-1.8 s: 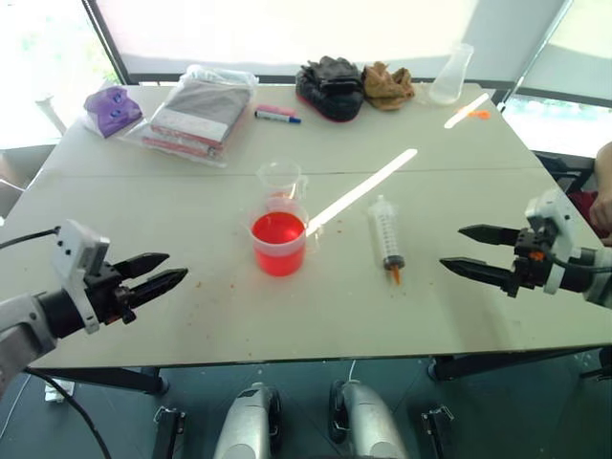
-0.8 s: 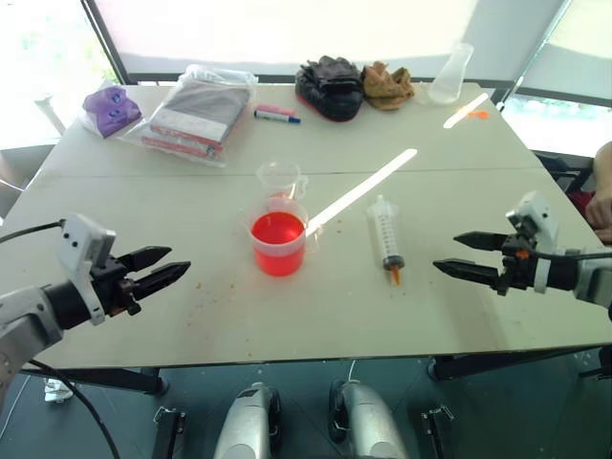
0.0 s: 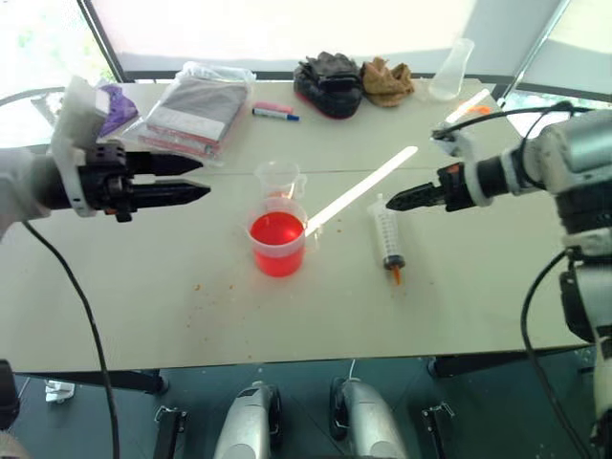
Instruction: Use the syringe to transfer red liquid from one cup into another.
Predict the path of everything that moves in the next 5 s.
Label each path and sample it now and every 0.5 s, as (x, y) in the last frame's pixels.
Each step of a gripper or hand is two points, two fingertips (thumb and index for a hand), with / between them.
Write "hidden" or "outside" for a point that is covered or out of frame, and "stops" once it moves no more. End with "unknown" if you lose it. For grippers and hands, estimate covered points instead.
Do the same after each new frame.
clear syringe with orange tip: (387, 237) (383, 237) (380, 236) (351, 191) (313, 135) (275, 78) (268, 122) (264, 142) (265, 147) (266, 168) (269, 176)
left gripper: (204, 164)/(211, 189) (219, 175)/(228, 200) (234, 186)/(244, 210) (222, 157)/(236, 180) (210, 126)/(226, 148) (198, 96)/(217, 116) (229, 21)/(244, 47) (232, 20)/(244, 48) (240, 49)/(249, 79) (257, 84)/(265, 115) (265, 96)/(274, 125)
right gripper: (392, 199)/(385, 207) (382, 205)/(372, 219) (372, 211)/(359, 232) (345, 170)/(330, 189) (312, 118)/(293, 133) (279, 66)/(256, 77) (275, 108)/(248, 121) (272, 127)/(243, 142) (272, 130)/(243, 146) (272, 151)/(245, 168) (275, 160)/(249, 177)

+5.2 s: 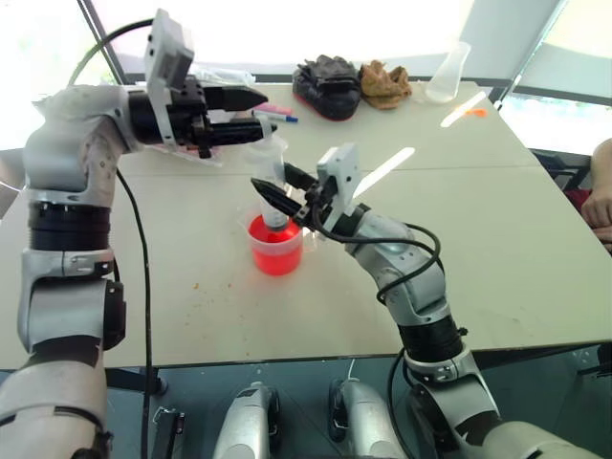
clear syringe with orange tip: (271, 177) (274, 177) (270, 174) (264, 163) (272, 97) (276, 60) (268, 88) (264, 100) (259, 115) (259, 121) (260, 106)
left gripper: (269, 99)/(277, 127) (270, 94)/(280, 122) (264, 83)/(275, 110) (228, 114)/(239, 139) (198, 142)/(211, 163) (188, 107)/(208, 127) (199, 53)/(220, 74) (236, 13)/(253, 39) (244, 40)/(255, 68) (245, 54)/(255, 81) (241, 38)/(254, 63)
right gripper: (276, 162)/(251, 179) (279, 166)/(254, 182) (276, 168)/(251, 185) (272, 158)/(246, 175) (282, 78)/(251, 91) (284, 39)/(255, 46) (274, 84)/(251, 92) (270, 94)/(247, 108) (266, 103)/(243, 117) (265, 105)/(242, 119) (267, 91)/(243, 104)
human hand on the left: (583, 210)/(591, 226) (583, 210)/(591, 226) (581, 209)/(589, 225) (580, 209)/(588, 224) (582, 210)/(590, 226) (583, 211)/(591, 226) (582, 209)/(589, 224) (575, 206)/(582, 220) stops

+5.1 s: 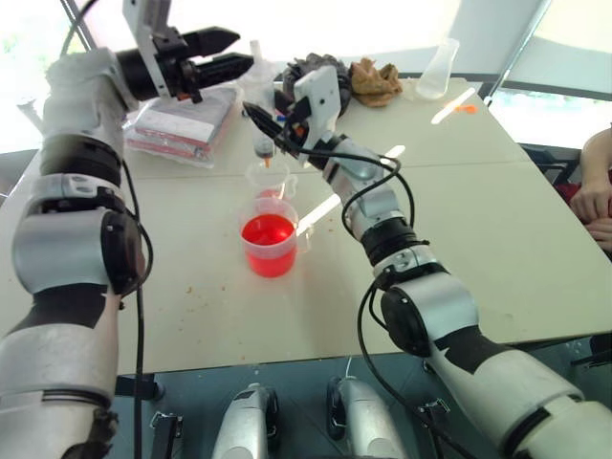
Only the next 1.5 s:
clear syringe with orange tip: (260, 104) (277, 84) (370, 156) (380, 236)
left gripper: (240, 36)/(254, 60) (166, 80)/(184, 96) (214, 160)/(234, 176) (214, 223)/(234, 232)
right gripper: (267, 89)/(243, 102) (286, 75)/(260, 82) (364, 141)/(353, 149) (368, 217)/(359, 226)
human hand on the left: (571, 206)/(580, 220) (576, 208)/(584, 223) outside (581, 216)/(589, 222)

